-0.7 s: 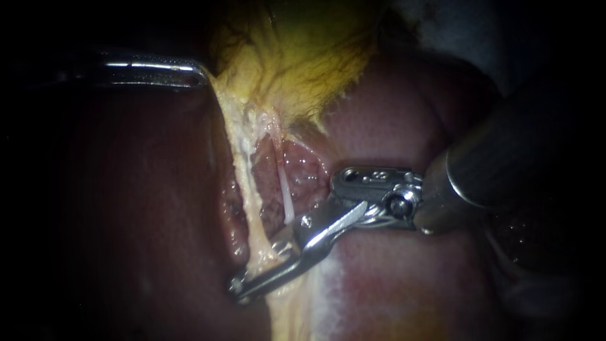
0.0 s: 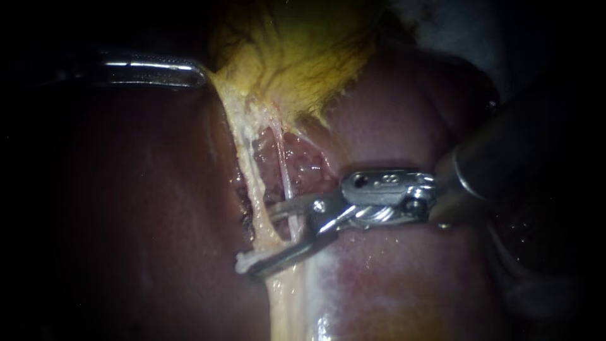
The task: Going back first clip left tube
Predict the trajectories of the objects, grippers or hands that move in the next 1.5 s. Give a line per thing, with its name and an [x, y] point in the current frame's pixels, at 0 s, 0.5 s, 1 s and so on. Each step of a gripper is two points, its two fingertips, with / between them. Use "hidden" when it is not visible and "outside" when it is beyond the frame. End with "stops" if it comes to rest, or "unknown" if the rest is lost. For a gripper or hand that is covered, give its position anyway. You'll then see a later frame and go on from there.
left gripper: [211, 70]/[209, 81] [210, 70]/[208, 81] [216, 74]/[214, 85] [238, 91]/[236, 102]
right gripper: [257, 218]/[251, 274] [304, 191]/[309, 254] [347, 174]/[351, 241] [368, 169]/[370, 235]

